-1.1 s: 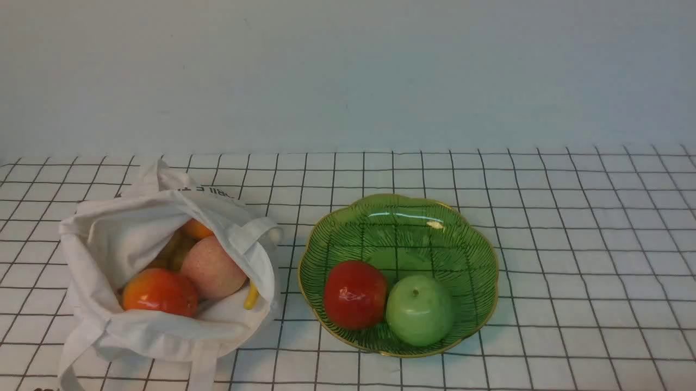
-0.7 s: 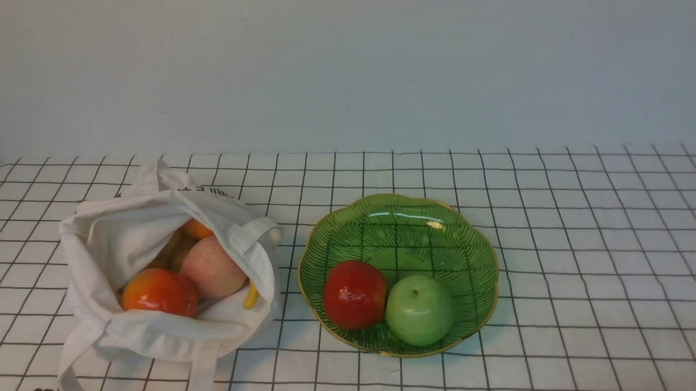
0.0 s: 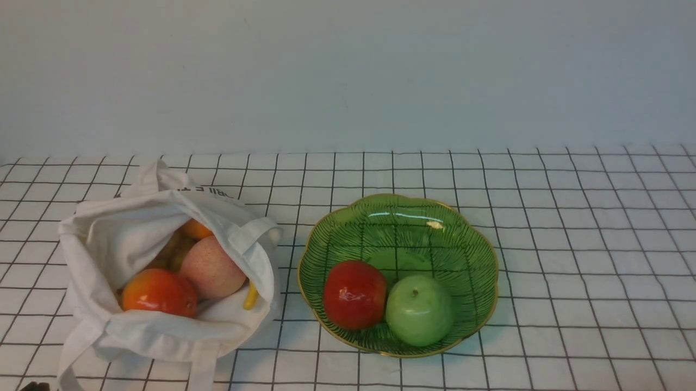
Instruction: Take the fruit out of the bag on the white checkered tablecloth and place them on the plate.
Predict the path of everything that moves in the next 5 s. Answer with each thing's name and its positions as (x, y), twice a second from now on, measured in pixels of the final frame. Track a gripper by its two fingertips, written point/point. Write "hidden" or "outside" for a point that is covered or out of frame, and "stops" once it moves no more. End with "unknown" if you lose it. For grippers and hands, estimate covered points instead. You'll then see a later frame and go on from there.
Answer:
red-orange round fruit: (160, 298) (160, 298) (160, 298) (160, 298) (161, 299) (163, 301) (168, 261) (224, 245) (298, 243) (372, 241) (389, 227)
white cloth bag: (170, 269) (170, 269) (170, 269) (170, 269) (170, 271) (171, 273) (176, 269) (180, 271) (183, 277) (186, 282) (187, 283)
pink peach: (214, 267) (214, 267) (214, 267) (214, 267) (215, 268) (216, 270) (220, 274) (222, 279) (224, 283) stops
yellow banana: (239, 264) (239, 264) (239, 264) (239, 264) (240, 265) (240, 266) (245, 265) (248, 266) (251, 268) stops
brownish-green pear: (166, 263) (166, 263) (166, 263) (166, 263) hidden hidden hidden hidden hidden (174, 293) (174, 293)
robot's left gripper: outside outside (72, 292)/(72, 292) (138, 279)/(138, 279) (137, 260)/(178, 274) (143, 286)/(191, 301) (141, 234)/(191, 247) (216, 203)/(264, 221) (374, 185)/(419, 202) (381, 210)/(425, 230) (324, 129)/(346, 139)

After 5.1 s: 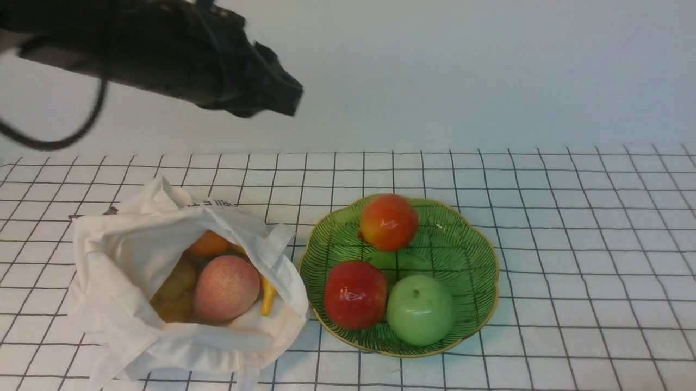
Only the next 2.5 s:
robot's left gripper: (291, 91)/(296, 94) (85, 137)/(85, 137) outside outside outside outside

